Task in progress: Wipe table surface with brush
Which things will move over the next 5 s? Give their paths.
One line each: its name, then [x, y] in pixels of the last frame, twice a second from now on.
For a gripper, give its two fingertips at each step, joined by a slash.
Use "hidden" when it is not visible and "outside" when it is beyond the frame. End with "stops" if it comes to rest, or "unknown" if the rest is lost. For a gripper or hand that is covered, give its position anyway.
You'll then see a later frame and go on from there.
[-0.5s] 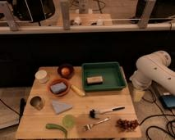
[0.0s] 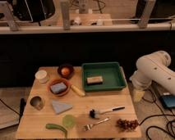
robot's right gripper: [134, 100]/[129, 81] [134, 100]/[129, 81] [134, 101]/[129, 81] [131, 105]/[125, 84] [127, 108]/[121, 87] [128, 110]/[121, 89] [122, 113]/[114, 92] [118, 115]/[110, 95] [115, 116]/[106, 97] [112, 116]/[103, 97] [110, 117]/[102, 99]

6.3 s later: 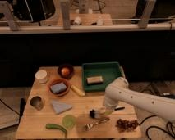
black and white dish brush: [106, 111] [106, 111] [106, 111] [106, 111] [106, 110] [106, 110] [106, 110] [106, 109] [106, 109] stops
robot's right gripper: [106, 114]/[102, 105] [109, 115]/[104, 100] [110, 116]/[105, 99] [110, 116]/[105, 99] [111, 117]/[107, 99] [109, 112]/[107, 103] [109, 108]/[108, 107] [109, 106]/[109, 105] [111, 105]/[110, 104] [110, 105]/[110, 104] [109, 104]/[109, 103]

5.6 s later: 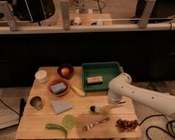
black and white dish brush: [106, 107] [107, 105] [107, 104] [106, 103] [104, 101] [104, 105] [109, 104] [114, 101] [108, 102] [105, 104] [110, 105]
robot's right gripper: [109, 105]/[109, 104] [111, 102]/[110, 101] [112, 101]/[112, 100] [113, 99]/[113, 98] [108, 98]/[108, 97] [106, 102]/[105, 101] [116, 103]/[116, 102] [118, 99]/[118, 98] [111, 98]/[110, 97] [107, 103]/[106, 102] [115, 103]/[114, 102]

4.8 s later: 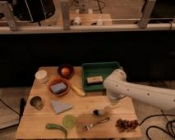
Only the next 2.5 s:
black and white dish brush: [108, 106] [113, 103] [109, 99] [104, 102] [109, 105] [112, 103]
robot's right gripper: [111, 103]/[111, 102] [117, 101]/[116, 100] [113, 97]/[112, 96] [107, 99]/[107, 98] [112, 103]/[112, 102] [116, 101]/[115, 100]

